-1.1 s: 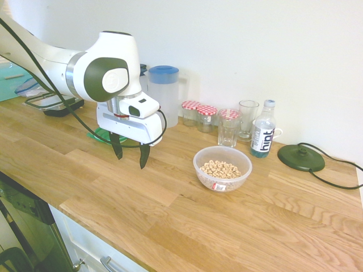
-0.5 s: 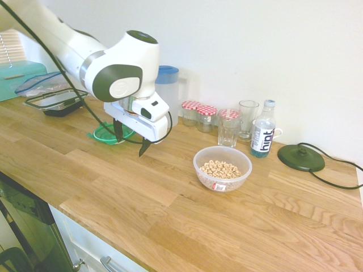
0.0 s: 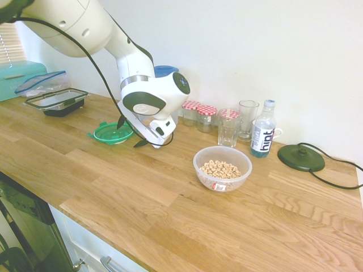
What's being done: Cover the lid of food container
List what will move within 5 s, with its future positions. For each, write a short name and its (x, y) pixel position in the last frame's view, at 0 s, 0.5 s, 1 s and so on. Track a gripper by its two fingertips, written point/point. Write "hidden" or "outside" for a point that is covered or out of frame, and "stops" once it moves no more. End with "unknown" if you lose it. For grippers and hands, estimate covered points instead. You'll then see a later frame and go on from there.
green plastic lid: (113, 133) (113, 133) (111, 133) (110, 133) (107, 132) (107, 133) (109, 130) (117, 96) (164, 98) (209, 100) (220, 117)
gripper: (136, 145)/(121, 129) (129, 141)/(117, 124) (124, 140)/(113, 123) (124, 141)/(114, 126) (123, 142)/(115, 131) (120, 138)/(119, 136) (123, 132)/(123, 131) (126, 79)/(125, 79) (181, 86)/(180, 86) (214, 77)/(213, 78) (218, 88)/(218, 89)

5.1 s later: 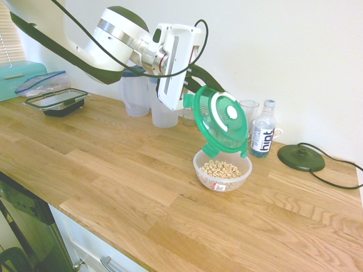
green plastic lid: (221, 120) (230, 134) (229, 143) (230, 144) (230, 147) (227, 150) (223, 151) (220, 152) (219, 152) (218, 153) (216, 158)
gripper: (218, 90)/(218, 92) (224, 106)/(224, 107) (220, 120)/(220, 122) (223, 121)/(223, 123) (223, 121)/(223, 122) (221, 125)/(221, 126) (216, 124)/(216, 125) (213, 127)/(213, 128) (212, 125)/(212, 128) (208, 113)/(203, 127) (198, 107)/(184, 123)

